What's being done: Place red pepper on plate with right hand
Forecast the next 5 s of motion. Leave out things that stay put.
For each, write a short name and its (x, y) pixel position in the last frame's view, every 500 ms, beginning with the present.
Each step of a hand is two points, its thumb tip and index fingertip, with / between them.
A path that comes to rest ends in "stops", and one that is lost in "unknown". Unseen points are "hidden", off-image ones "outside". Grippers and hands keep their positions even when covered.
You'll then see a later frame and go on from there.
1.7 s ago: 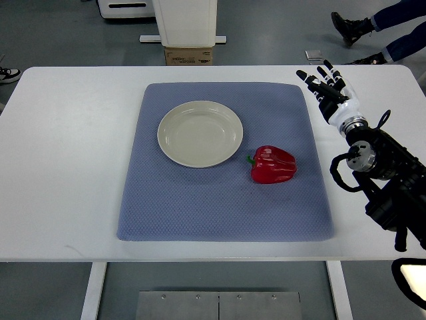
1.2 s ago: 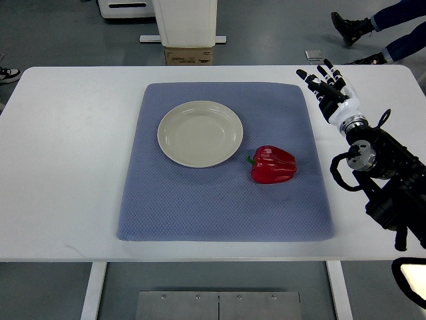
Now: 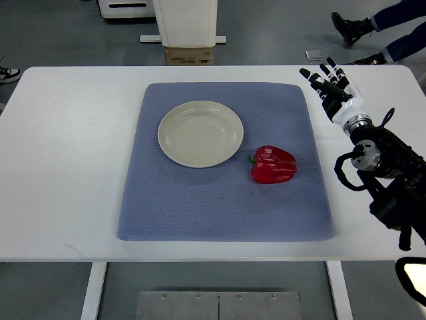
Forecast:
right robot hand: (301, 70)/(328, 59) (300, 69)/(326, 57) (298, 69)/(324, 56) (294, 70)/(318, 49) (283, 80)/(299, 43) (276, 106)/(274, 55) (275, 137)/(260, 82) (276, 156)/(255, 103) (277, 170)/(253, 119) (275, 178)/(250, 131) (273, 180)/(250, 142)

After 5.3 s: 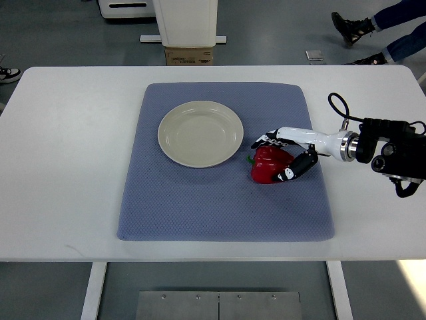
red bell pepper: (273, 165) (270, 161) (238, 144) (205, 127) (195, 124) (198, 130) (202, 137) stops
right robot hand: (273, 178)/(252, 147) (270, 173)/(253, 143) (237, 156)/(221, 125) (203, 139)/(190, 107) (193, 137)/(181, 101) (198, 144)/(186, 104) (203, 152)/(192, 106) (197, 133)/(193, 79) (243, 86)/(264, 45) (269, 70)/(295, 46) (286, 63)/(313, 54)

